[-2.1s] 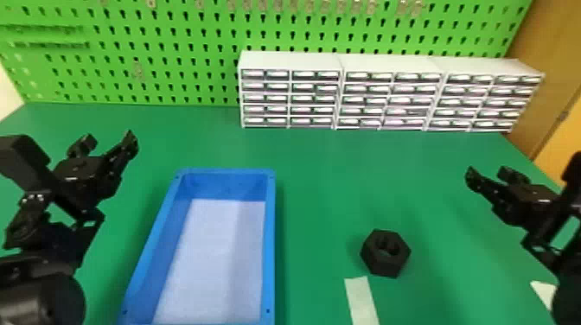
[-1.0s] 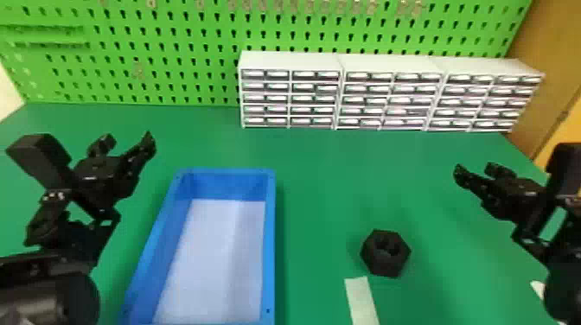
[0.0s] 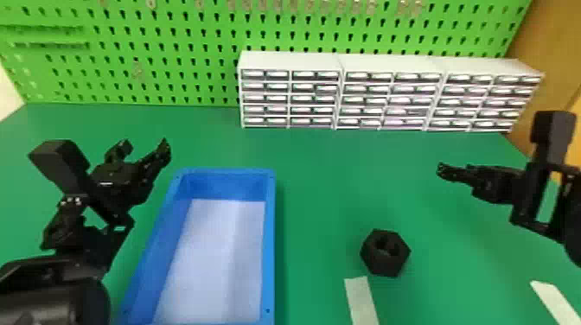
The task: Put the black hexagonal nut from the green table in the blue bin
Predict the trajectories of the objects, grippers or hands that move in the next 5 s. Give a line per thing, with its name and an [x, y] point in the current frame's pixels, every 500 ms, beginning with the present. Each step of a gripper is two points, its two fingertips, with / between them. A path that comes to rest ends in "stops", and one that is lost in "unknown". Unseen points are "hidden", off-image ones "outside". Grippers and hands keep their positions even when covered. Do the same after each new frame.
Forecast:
robot's right gripper: [438, 167]/[462, 168] [430, 171]/[456, 172] [420, 176]/[447, 174] [407, 182]/[434, 179] [396, 203]/[422, 200] [395, 216]/[422, 213] [403, 227]/[431, 225] [402, 237]/[429, 235] [396, 246]/[423, 245] stops

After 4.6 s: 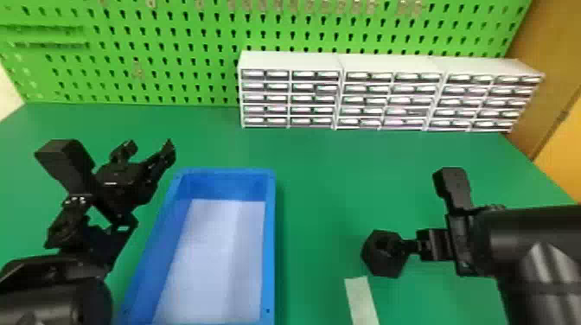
black hexagonal nut: [385, 253] [385, 253] [385, 253] [385, 254] [386, 255] [387, 255] [389, 251] [388, 251] [403, 240] [421, 206] [438, 162]
robot's right gripper: [395, 247]/[421, 247] [395, 244]/[421, 243] [394, 245]/[420, 244] [391, 249]/[416, 247] [390, 251]/[415, 250] [391, 251]/[413, 250] [394, 251]/[403, 250] [393, 250]/[402, 249] [407, 242]/[416, 241] [435, 209]/[444, 208] [445, 157]/[455, 155]

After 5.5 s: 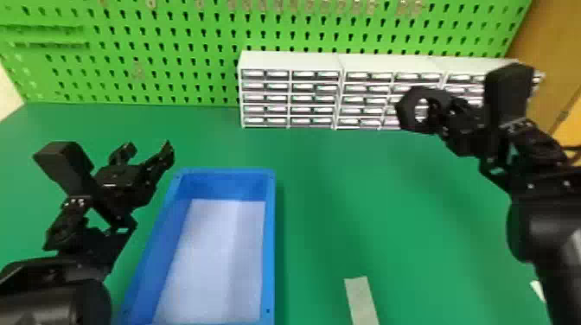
black hexagonal nut: [422, 110] [361, 99] [300, 117] [261, 156] [228, 188] [221, 195] [224, 201] [223, 211] [222, 221] stops
robot's right gripper: [429, 103]/[440, 99] [365, 88]/[375, 82] [304, 108]/[311, 102] [255, 151]/[262, 143] [231, 179]/[238, 171] [225, 183]/[232, 174] [224, 189]/[239, 171] [226, 188]/[241, 169] [245, 173]/[262, 157] [308, 149]/[327, 139] [383, 145]/[404, 140]

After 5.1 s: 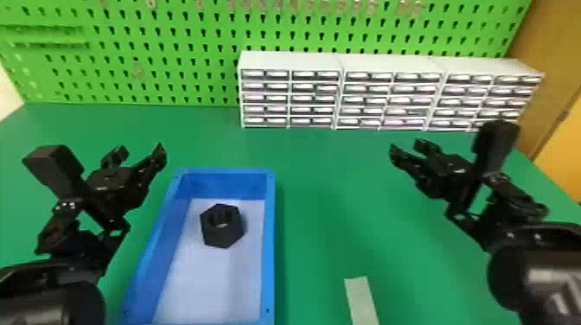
robot's right gripper: [395, 145]/[416, 142] [431, 147]/[452, 145] [450, 154]/[471, 154] [452, 156]/[476, 157] [455, 156]/[481, 157] stops

